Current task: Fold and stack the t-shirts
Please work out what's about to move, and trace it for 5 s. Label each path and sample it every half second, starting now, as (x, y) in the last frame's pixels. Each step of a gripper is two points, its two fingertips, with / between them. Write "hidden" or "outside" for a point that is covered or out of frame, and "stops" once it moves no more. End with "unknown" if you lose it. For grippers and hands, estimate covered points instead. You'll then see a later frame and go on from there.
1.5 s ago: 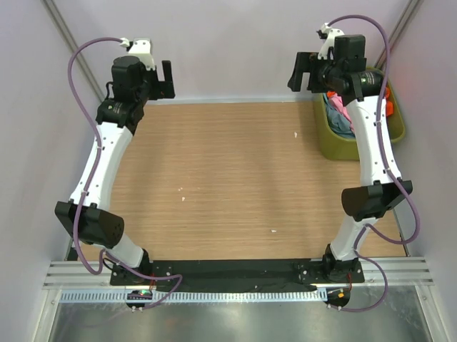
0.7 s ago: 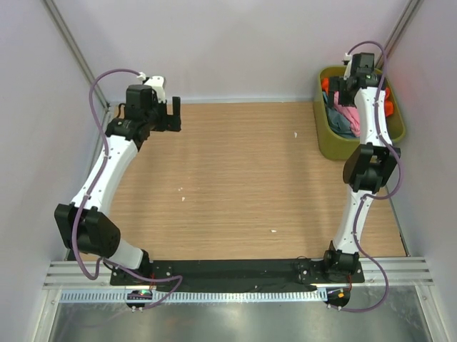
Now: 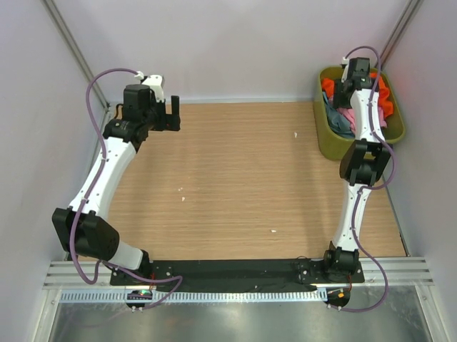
pink t-shirt: (359, 115) (331, 101) (304, 87) (247, 110) (195, 154) (193, 156) stops
robot's left gripper: (153, 118)/(179, 120) (153, 118)/(179, 120) (150, 122)/(176, 123) (145, 127)/(171, 128) (159, 155)/(174, 160) (145, 164)/(164, 167) (150, 173)/(164, 172) (150, 175)/(161, 173) (147, 176)/(158, 174) (154, 175)/(154, 175) (147, 176)/(160, 174)
robot's right gripper: (335, 107)/(346, 107) (346, 98)/(346, 98) (328, 35)/(328, 35) (267, 72)/(291, 56) (264, 125)/(283, 109) (262, 126)/(281, 110) (262, 127)/(281, 110) (261, 128)/(279, 111) (261, 128)/(279, 111) (263, 128)/(280, 110) (263, 133)/(280, 116)

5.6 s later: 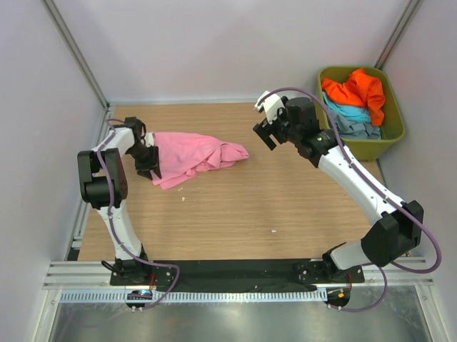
pink t-shirt: (191, 156) (192, 156) (189, 155) (190, 152) (191, 153) (190, 155) (187, 155) (186, 156) (186, 156) (197, 146) (234, 135)
robot's left gripper: (153, 179)/(160, 177) (158, 178)/(158, 178) (154, 131)/(154, 131) (173, 102)/(173, 102) (173, 105)/(173, 105) (169, 115)/(170, 115) (159, 115)/(159, 115) (161, 116)/(161, 116) (160, 117)/(161, 118) (157, 105)/(157, 105) (142, 72)/(142, 73)
robot's right gripper: (264, 135)/(280, 117) (264, 135)/(280, 117) (272, 116)/(290, 101) (253, 134)/(270, 115) (235, 170)/(242, 153) (219, 174)/(226, 164) (212, 180)/(219, 172) (219, 177)/(224, 170) (221, 176)/(222, 174) (240, 133)/(240, 133) (293, 84)/(293, 84)

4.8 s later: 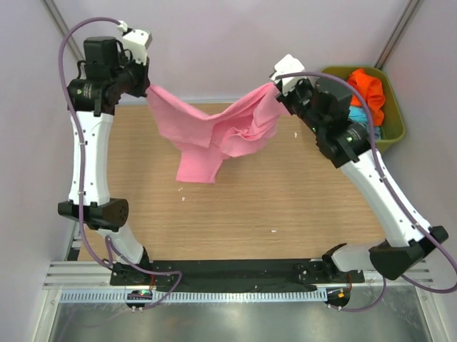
pink t-shirt: (216, 130) (264, 144) (305, 163) (275, 154) (198, 147) (218, 160) (224, 163) (224, 163) (224, 161) (223, 151) (218, 163)
robot's left gripper: (149, 82)/(150, 82) (123, 58)/(123, 58) (154, 96)/(167, 103) (149, 132)/(168, 135) (127, 130)/(147, 133) (154, 157)/(168, 161) (175, 183)/(185, 186) (170, 184)/(180, 185) (176, 176)/(176, 176) (159, 117)/(159, 117) (147, 106)/(147, 106)
robot's right gripper: (283, 84)/(283, 84) (311, 77)/(311, 77) (284, 113)/(284, 113) (243, 93)/(243, 93) (203, 86)/(203, 86) (257, 117)/(257, 117) (256, 121)/(256, 121) (256, 122)/(256, 122) (258, 123)/(258, 123) (281, 93)/(281, 93) (293, 91)/(293, 91)

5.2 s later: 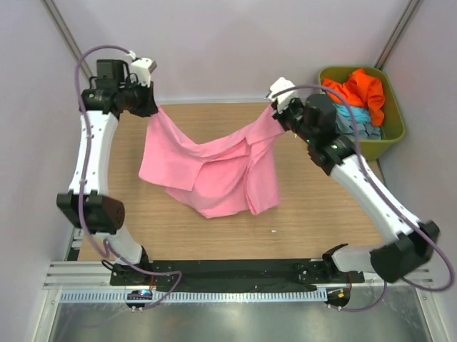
robot's left gripper: (157, 109)/(157, 109) (158, 137)/(170, 138) (156, 167)/(166, 166) (159, 174)/(166, 172) (161, 173)/(164, 172) stops
robot's right gripper: (276, 105)/(276, 105) (278, 133)/(281, 131) (269, 123)/(283, 113) (269, 125)/(283, 116) (269, 126)/(283, 116) (272, 143)/(284, 132) (253, 142)/(260, 130) (245, 151)/(250, 139) (248, 150)/(252, 141) (248, 147)/(252, 140) (250, 143)/(250, 142)

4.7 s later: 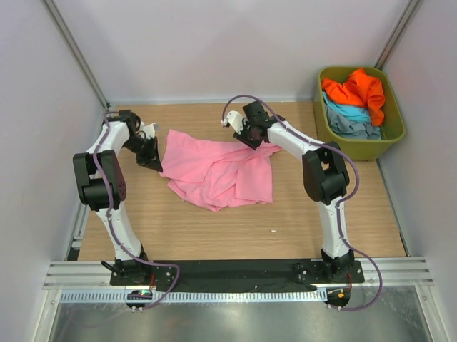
pink t-shirt: (220, 170) (217, 158) (214, 146) (213, 134) (223, 124) (217, 150) (211, 190) (218, 184) (223, 172) stops
robot's left gripper: (162, 170)/(162, 170) (162, 167)/(162, 167) (153, 108)/(153, 108) (130, 68)/(130, 68) (92, 57)/(92, 57) (31, 44)/(32, 44) (112, 70)/(112, 70) (158, 123)/(158, 123) (159, 98)/(159, 98) (161, 102)/(161, 102) (162, 97)/(163, 97)
robot's right gripper: (249, 146)/(252, 141) (253, 138)/(253, 138) (290, 75)/(290, 75) (304, 55)/(304, 55) (351, 55)/(351, 55) (418, 63)/(418, 63) (316, 105)/(316, 105) (291, 120)/(291, 120) (287, 106)/(287, 106) (290, 106)/(290, 106) (291, 107)/(291, 107)

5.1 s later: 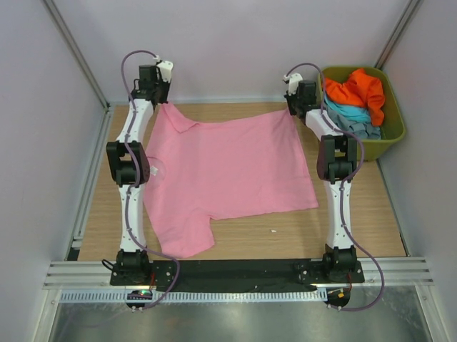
pink t-shirt: (224, 172) (224, 171) (225, 170) (225, 172) (225, 176) (225, 182) (224, 188) stops
robot's left gripper: (165, 96)/(165, 96) (166, 96)/(166, 96) (166, 100)/(166, 100) (165, 106)/(165, 106) (165, 110)/(165, 110) (160, 117)/(160, 117) (159, 139)/(159, 139) (156, 152)/(156, 152) (159, 156)/(159, 156) (160, 156)/(160, 156) (161, 152)/(161, 152)
robot's right gripper: (292, 106)/(292, 106) (294, 106)/(294, 106) (298, 107)/(298, 107) (301, 107)/(301, 107) (306, 112)/(306, 112) (311, 119)/(311, 119) (311, 133)/(311, 133) (307, 143)/(307, 143) (302, 151)/(302, 151) stops

